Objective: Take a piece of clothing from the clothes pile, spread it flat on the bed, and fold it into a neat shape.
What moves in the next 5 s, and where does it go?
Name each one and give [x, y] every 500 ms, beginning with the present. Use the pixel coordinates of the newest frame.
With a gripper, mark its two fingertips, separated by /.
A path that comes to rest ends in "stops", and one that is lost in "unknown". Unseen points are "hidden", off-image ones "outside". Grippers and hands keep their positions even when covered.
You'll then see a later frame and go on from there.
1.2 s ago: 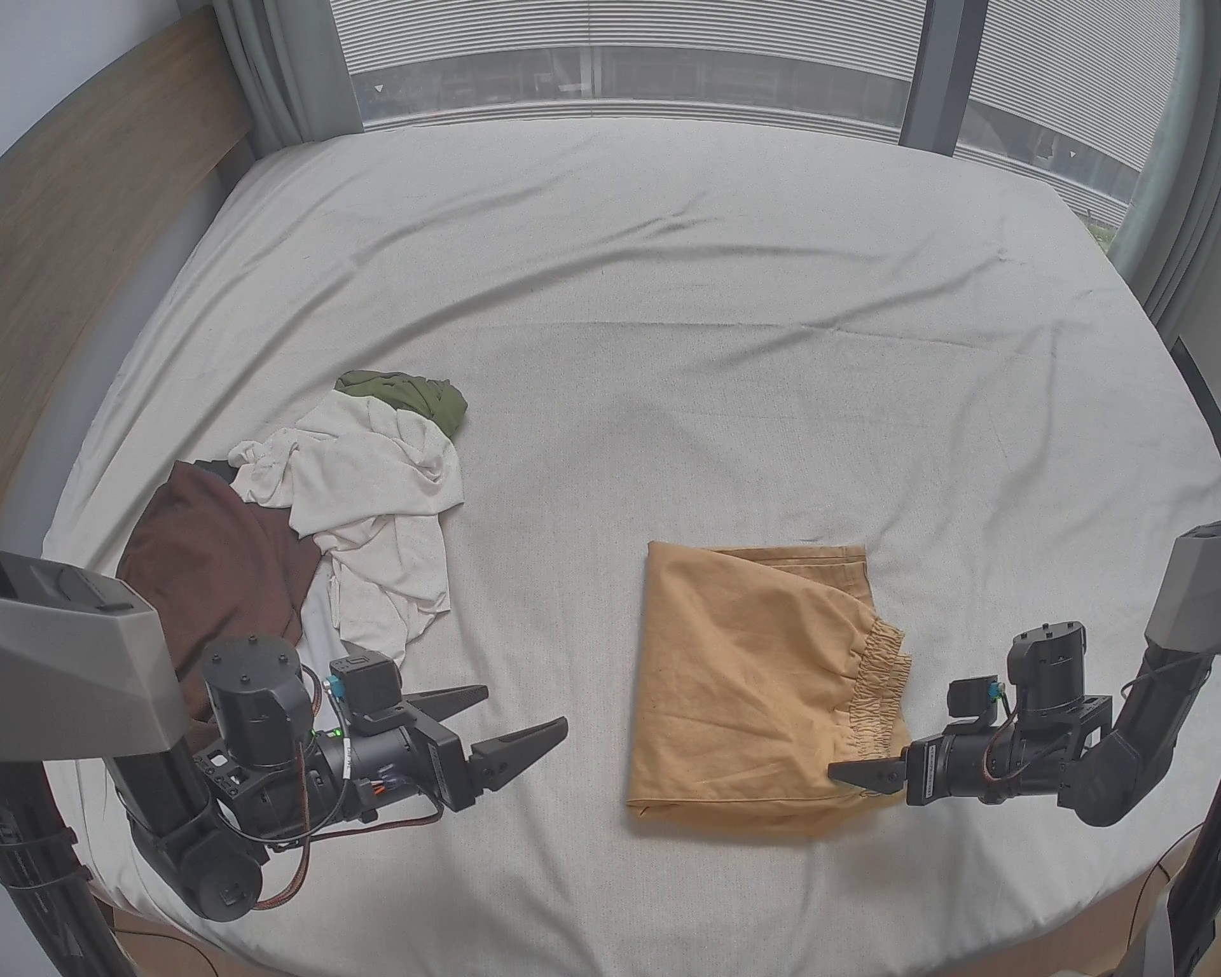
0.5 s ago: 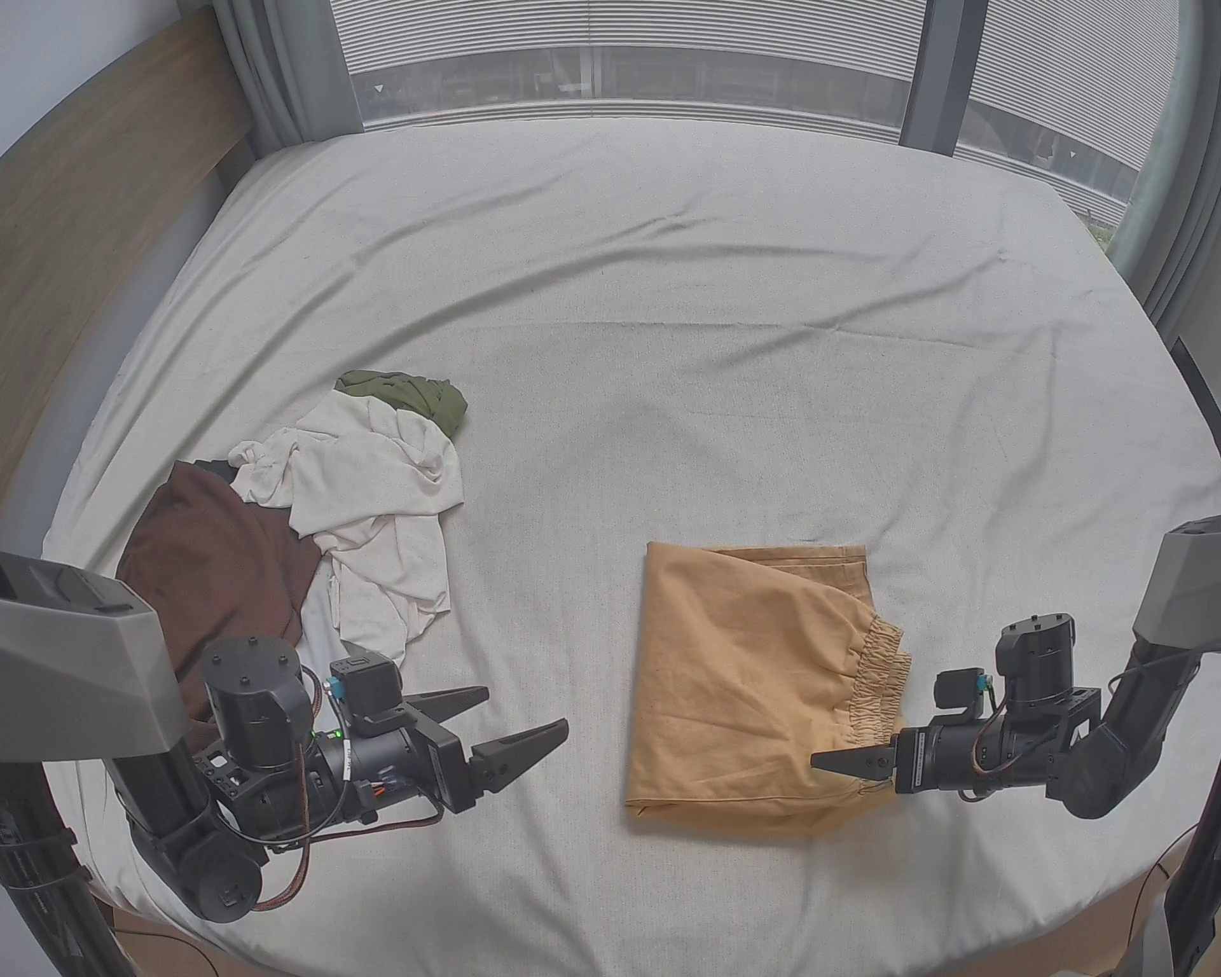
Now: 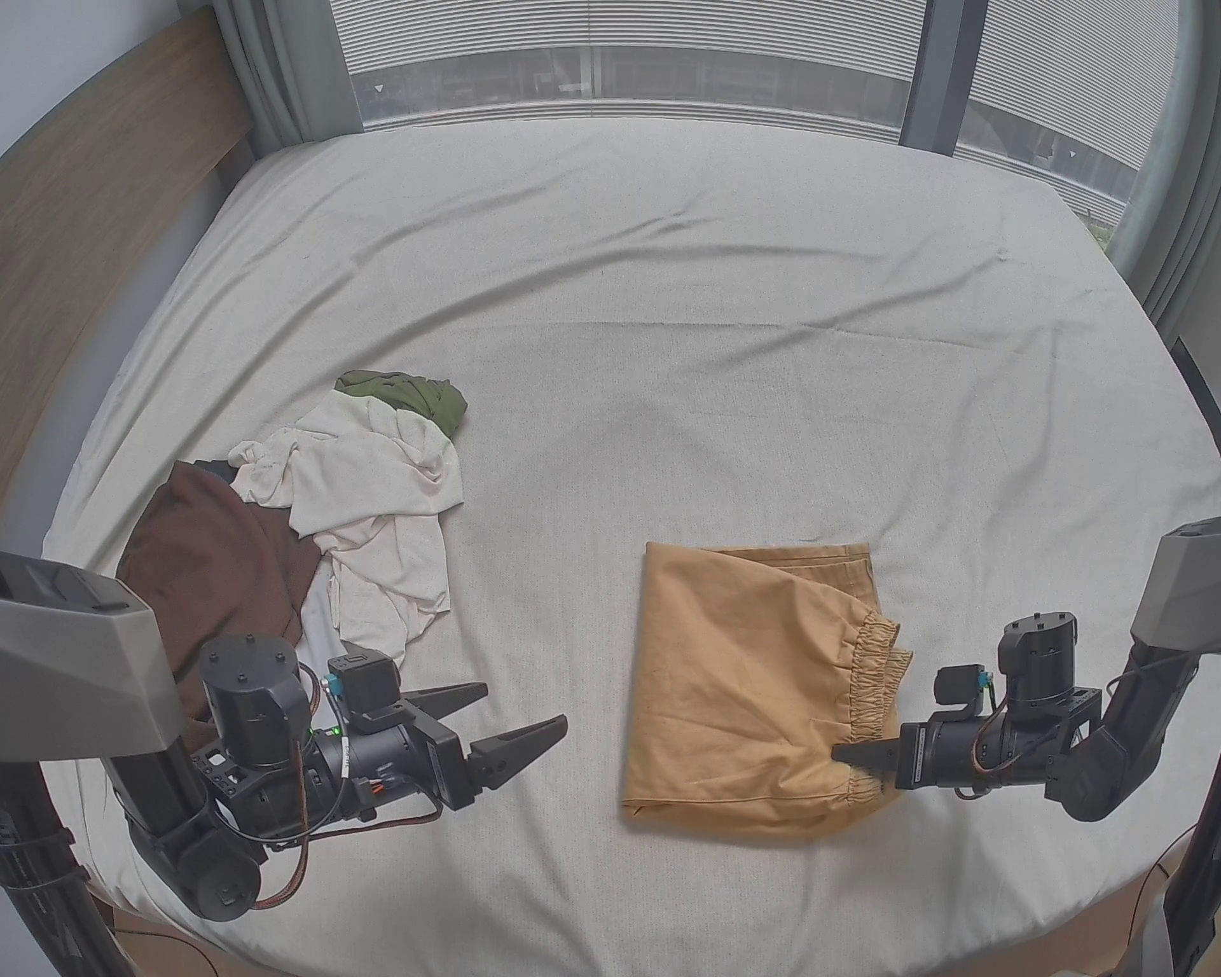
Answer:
folded tan trousers: [761, 689] [747, 676] [741, 664] [737, 635] [733, 572] [714, 462] [683, 387] [639, 353] [620, 378] [643, 448] [656, 460]
robot's left gripper: [485, 686]/[561, 722] [469, 672]/[547, 714] [436, 674]/[514, 720] stops
robot's right gripper: [832, 748]/[841, 747] [820, 680]/[828, 679] [806, 636]/[813, 635] [804, 592]/[810, 592] [787, 509]/[793, 510] [767, 374]/[775, 380] [735, 305]/[743, 313] [686, 282]/[695, 289] [669, 329]/[678, 334] [707, 435]/[716, 438] [718, 470]/[749, 478]

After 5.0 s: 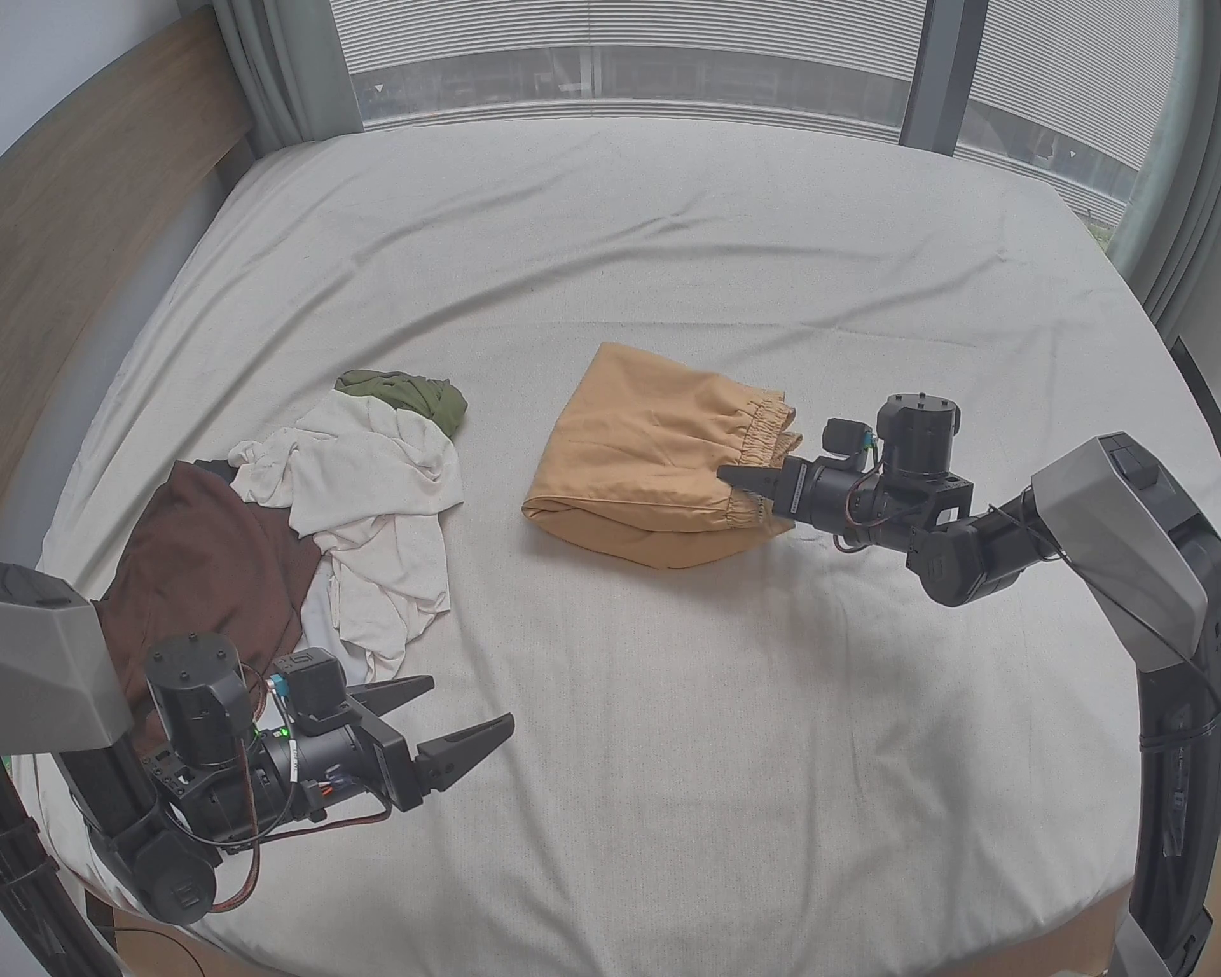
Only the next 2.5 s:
robot's left gripper: [432, 679]/[508, 721] [432, 660]/[506, 695] [384, 617]/[453, 670] [227, 649]/[296, 711] [125, 729]/[194, 799] [76, 799]/[152, 881]
robot's right gripper: [718, 470]/[749, 478] [742, 503]/[797, 511] [868, 475]/[914, 472] [1087, 570]/[1091, 524] [1197, 765]/[1199, 675] [1172, 797]/outside

